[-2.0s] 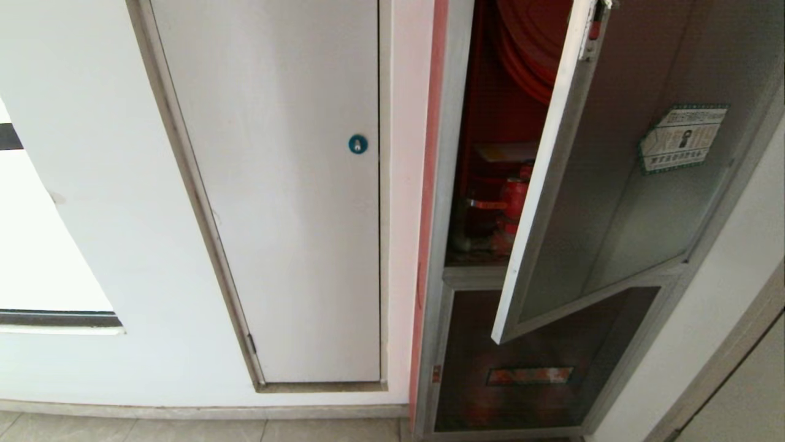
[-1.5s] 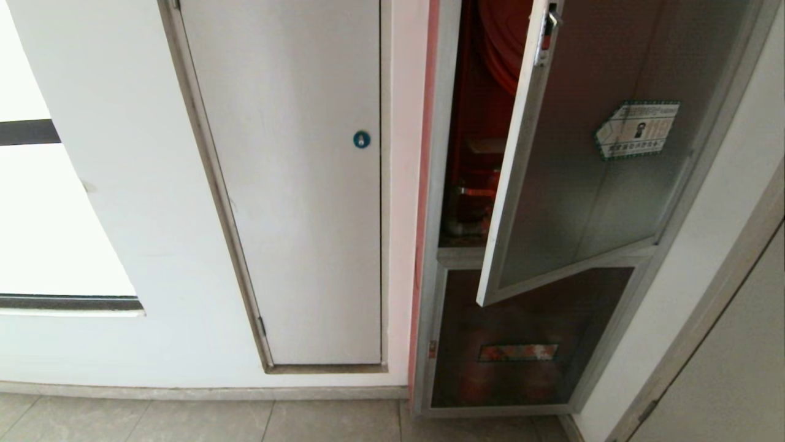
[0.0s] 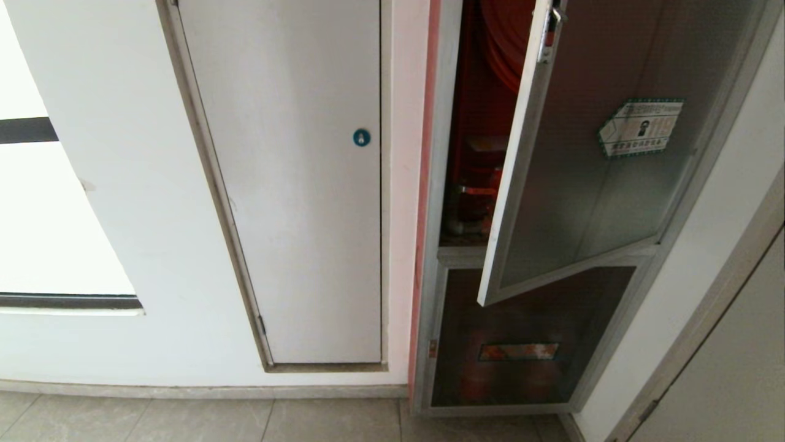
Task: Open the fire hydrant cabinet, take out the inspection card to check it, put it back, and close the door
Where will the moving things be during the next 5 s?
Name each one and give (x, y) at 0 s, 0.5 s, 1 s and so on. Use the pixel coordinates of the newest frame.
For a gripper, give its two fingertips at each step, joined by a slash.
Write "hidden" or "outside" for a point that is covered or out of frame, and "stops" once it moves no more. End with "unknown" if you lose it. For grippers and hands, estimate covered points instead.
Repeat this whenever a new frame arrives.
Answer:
black robot gripper: outside outside outside outside outside outside (774, 275)/(774, 282) (729, 245)/(729, 252) (673, 209)/(677, 218) (608, 167)/(622, 183) (540, 131)/(569, 152)

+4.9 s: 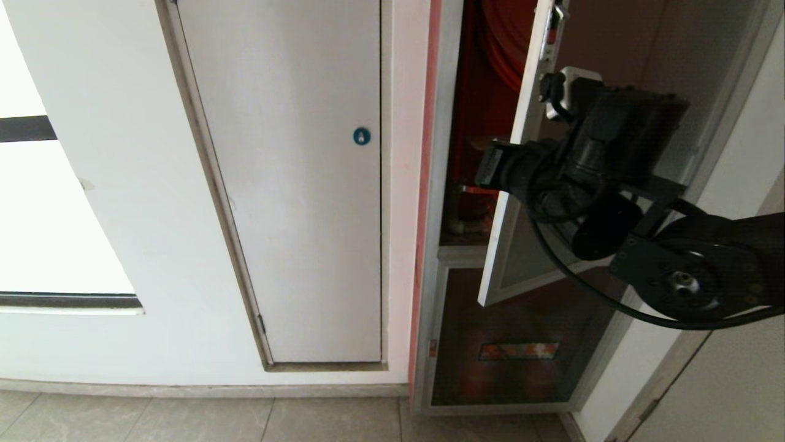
frosted glass cabinet door: (612, 129) (612, 129) (612, 129) (612, 129) (614, 129) (616, 129) (623, 130) (643, 136) (668, 149) (690, 168) (709, 190)
black robot gripper: (551, 131)/(574, 153) (484, 127)/(542, 144) (484, 117)/(535, 131) (494, 106)/(531, 119) (500, 103)/(531, 115) (506, 100)/(531, 110) (521, 98)/(544, 107) (568, 101)/(591, 110) (648, 111)/(670, 119) (713, 123)/(734, 132) (741, 134)/(761, 142)

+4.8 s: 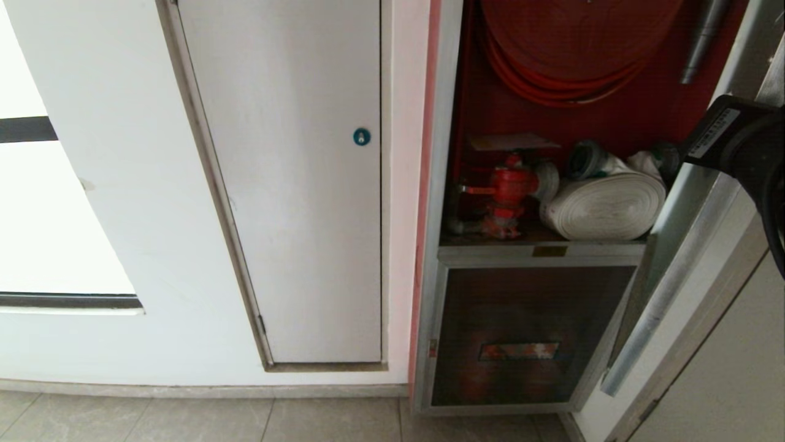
frosted glass cabinet door: (700, 184) (722, 198) (735, 196) (739, 186) (740, 178) stops

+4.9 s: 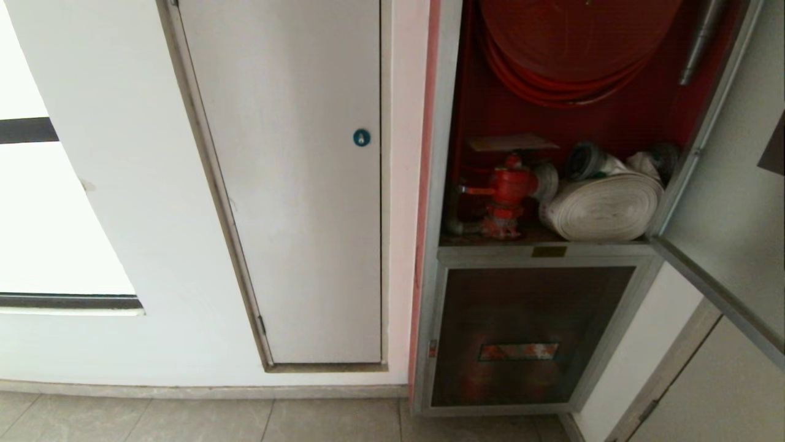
frosted glass cabinet door: (741, 173) (741, 173) (741, 173) (741, 173) (741, 173) (741, 173) (741, 173) (741, 173) (741, 173) (744, 188) (754, 227)

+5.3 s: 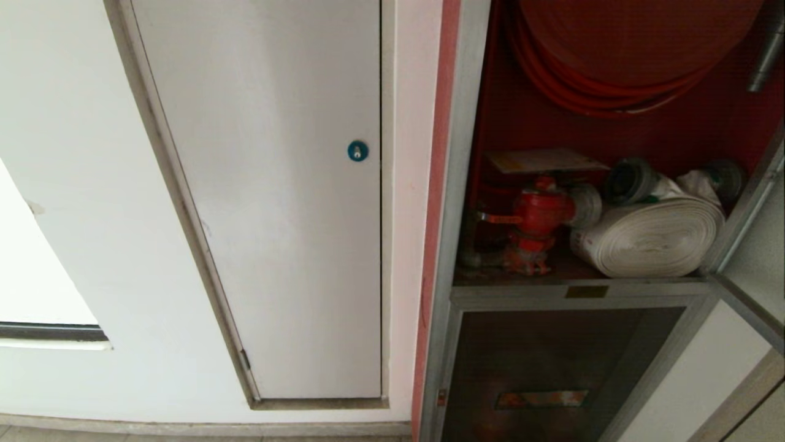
frosted glass cabinet door: (763, 258) (775, 307) hidden hidden hidden hidden hidden hidden hidden hidden hidden

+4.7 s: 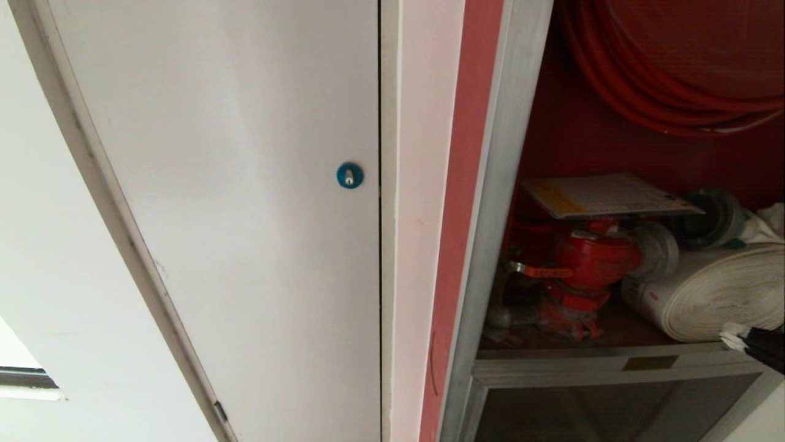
black robot gripper: (720, 336)/(724, 328) (690, 320)/(691, 313) (677, 270)/(679, 262) (659, 268)/(662, 225) (607, 261)/(602, 200) (598, 253)/(590, 187) (595, 245)/(585, 177) (593, 236)/(580, 166) (584, 232)/(574, 172) (576, 228)/(568, 179) (568, 221)/(563, 188)

